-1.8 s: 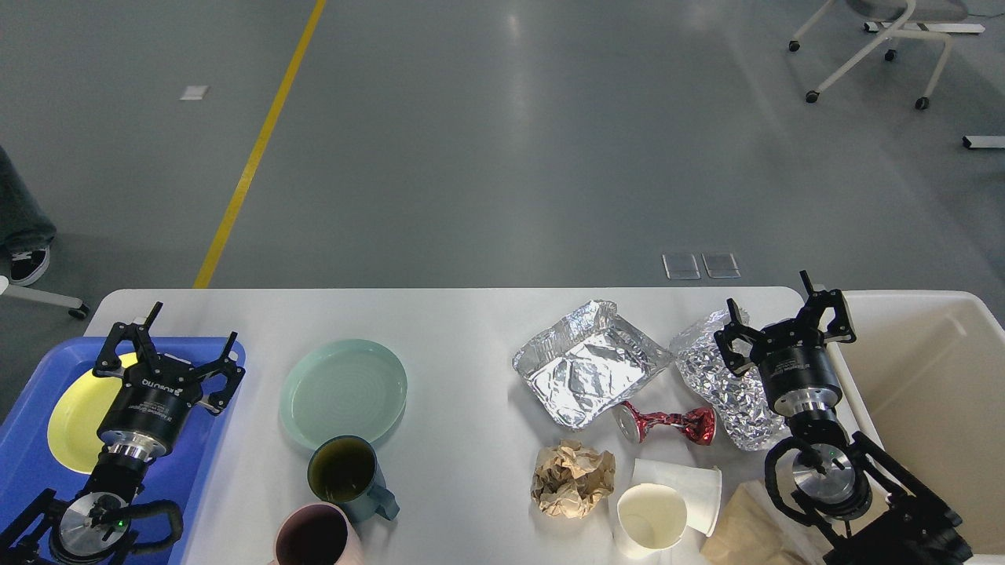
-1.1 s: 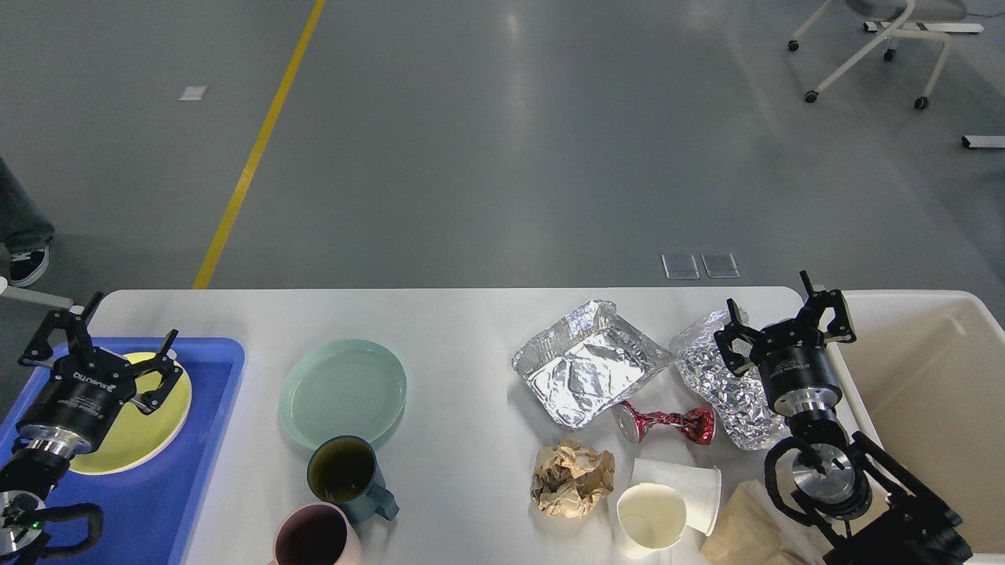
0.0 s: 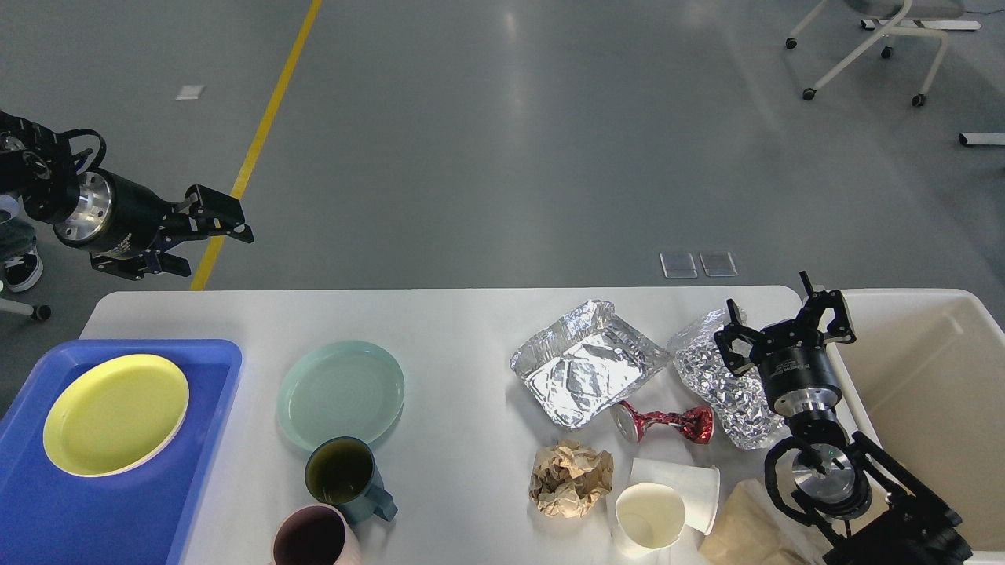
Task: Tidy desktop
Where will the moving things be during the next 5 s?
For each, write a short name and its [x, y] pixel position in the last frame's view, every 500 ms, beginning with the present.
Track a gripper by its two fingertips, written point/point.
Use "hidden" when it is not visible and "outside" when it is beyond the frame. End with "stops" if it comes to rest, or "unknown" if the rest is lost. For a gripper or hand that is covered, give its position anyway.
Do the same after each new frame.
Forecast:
dark teal mug: [350, 479] [350, 479] [350, 479] [350, 479] [350, 479] [350, 479] [350, 479] [348, 479] [341, 478] [315, 427] [283, 382]
robot's left gripper: [255, 236]/[190, 260] [335, 289]/[249, 290] [336, 310]/[237, 324] [354, 350]/[262, 359] [344, 437]/[268, 449] [344, 464]/[275, 475] [340, 484]/[292, 490] [323, 489]/[313, 490] [312, 487]/[312, 487] [275, 434]/[275, 434] [236, 377]/[236, 377]

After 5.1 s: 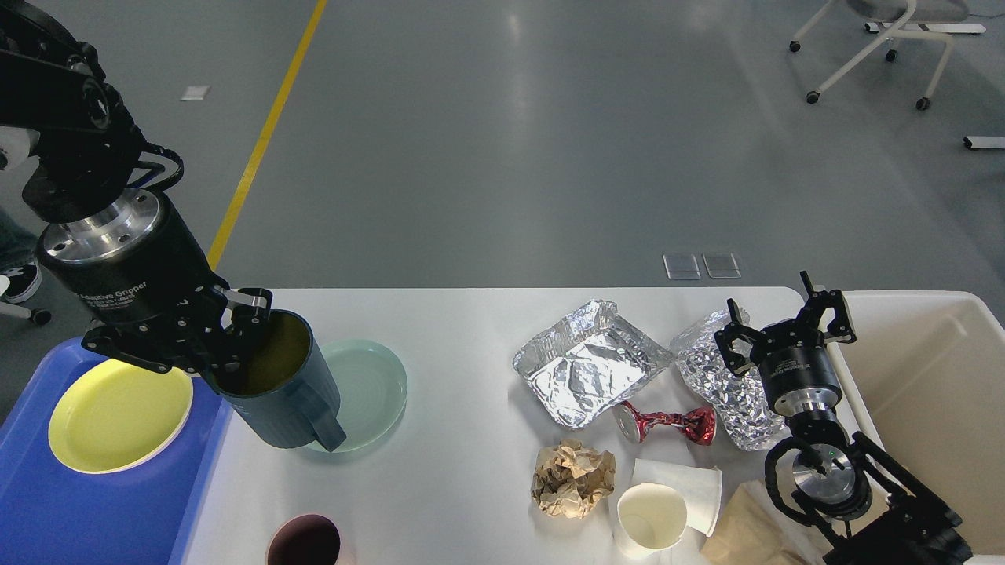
dark teal mug: [278, 380] [172, 378] [37, 458] [79, 507] [90, 511] [101, 514] stops
robot's left gripper: [232, 381]/[232, 381] [118, 383]/[118, 383] outside [37, 523]/[37, 523] [68, 522]/[21, 540] [98, 515]/[22, 551] [68, 454]/outside [176, 312]/[77, 329] [308, 304]/[207, 316] [300, 363]/[202, 377] [312, 488]/[241, 487]

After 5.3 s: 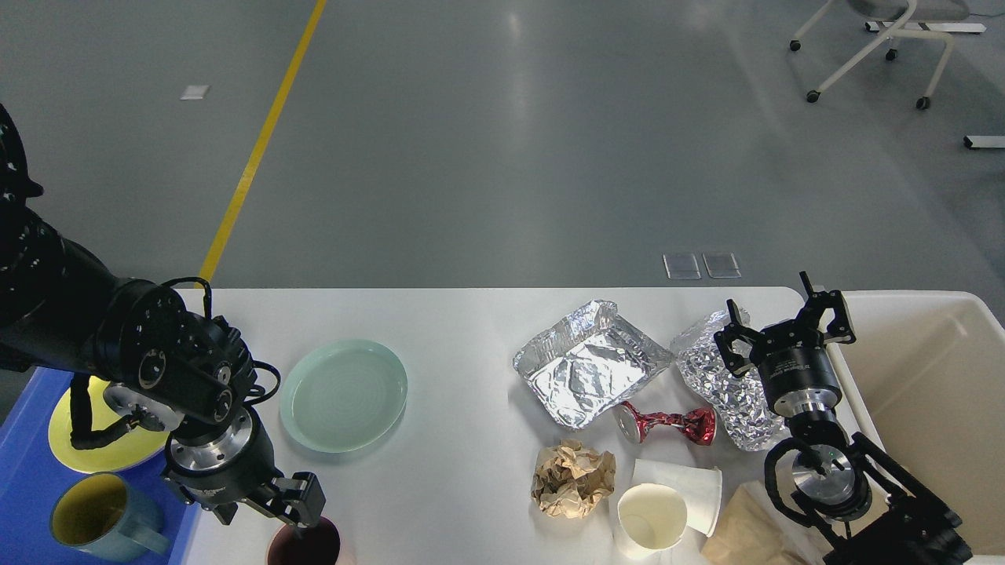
pink mug: [306, 551] [306, 551] [306, 551] [305, 546] [289, 507] [265, 410] [212, 370] [130, 358] hidden [0, 530] [10, 535]
robot's left gripper: [297, 537]/[233, 523] [309, 549]/[262, 536] [283, 555]/[283, 555] [282, 551]/[282, 551] [250, 482]/[250, 482] [236, 394]/[236, 394] [198, 370]/[197, 370] outside outside outside outside

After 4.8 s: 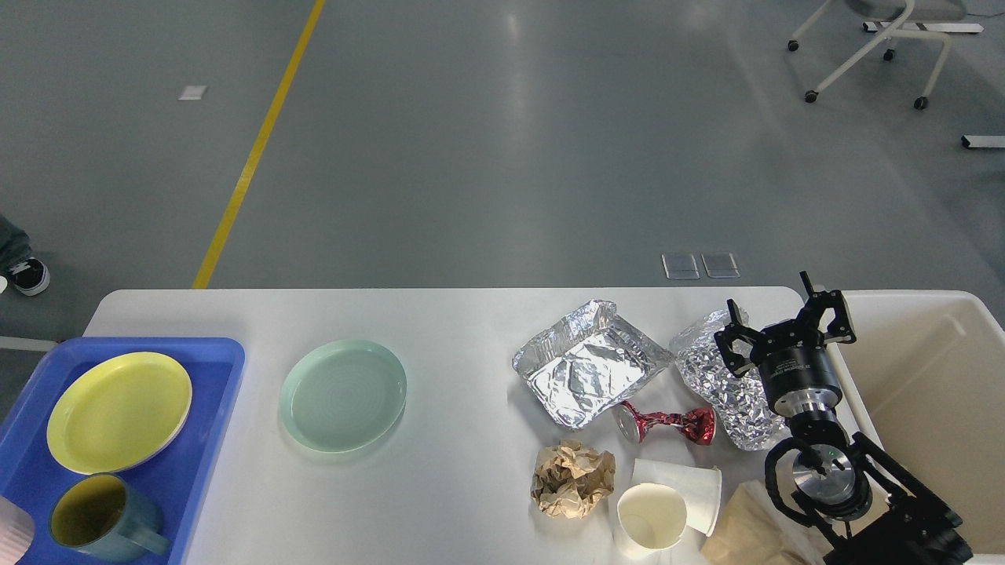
robot's left gripper: outside outside outside [0, 297]/outside [218, 204]/[116, 212] [268, 277]/[165, 289] [307, 330]/[228, 354] [313, 366]/[255, 401] [336, 370]/[292, 413] [288, 427]/[240, 473] [302, 407]/[263, 451]

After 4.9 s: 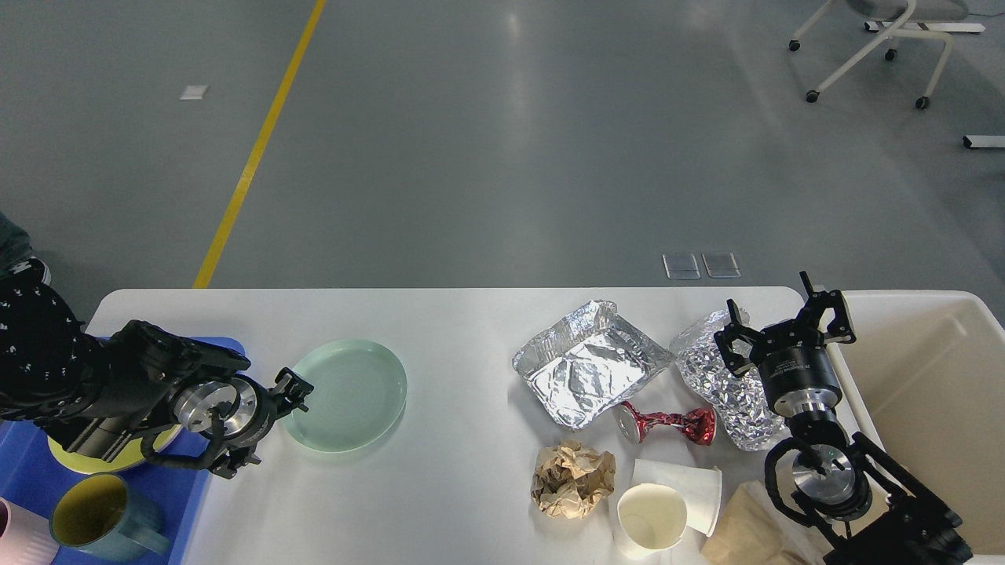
pale green plate: [344, 395] [344, 395] [344, 395] [356, 402] [354, 385] [344, 339] [329, 296] [207, 298] [106, 342] [96, 384] [115, 400]
robot's left gripper: [301, 411]/[259, 456] [318, 407]/[290, 440] [313, 427]/[300, 441] [312, 447]/[312, 447] [315, 446]/[315, 446] [272, 364]/[272, 364] [259, 334]/[259, 334] [123, 331]/[123, 331] [21, 405]/[21, 405] [43, 445]/[43, 445] [63, 440]/[43, 464]

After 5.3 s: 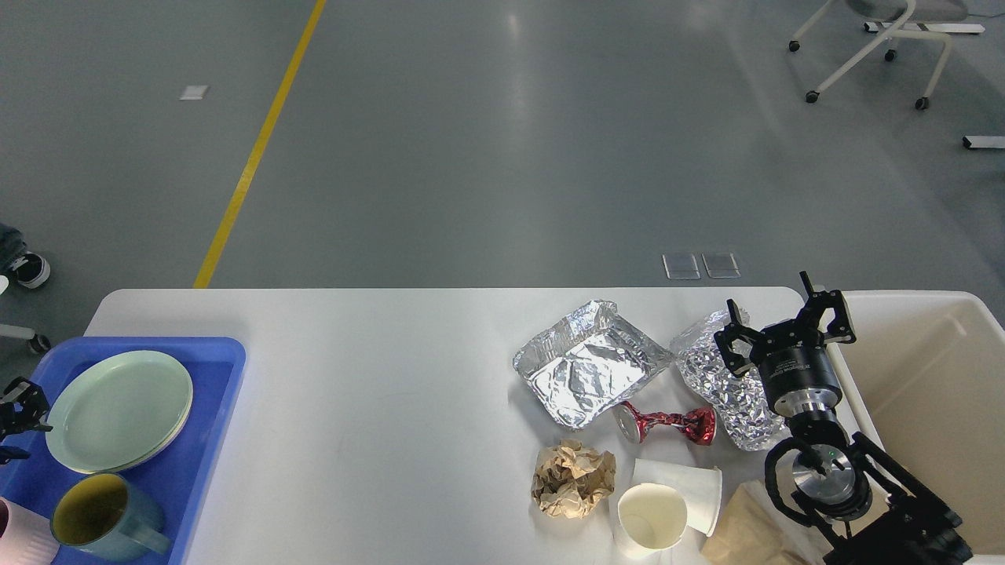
robot's left gripper: [49, 415]/[7, 466] [57, 326]/[13, 384] [85, 171]/[85, 238] [171, 115]/[224, 172] [194, 218]/[257, 252] [188, 280]/[254, 306] [182, 271]/[249, 298] [165, 241]/[238, 260] [166, 261]/[238, 280] [170, 271]/[243, 289] [173, 271]/[246, 289]

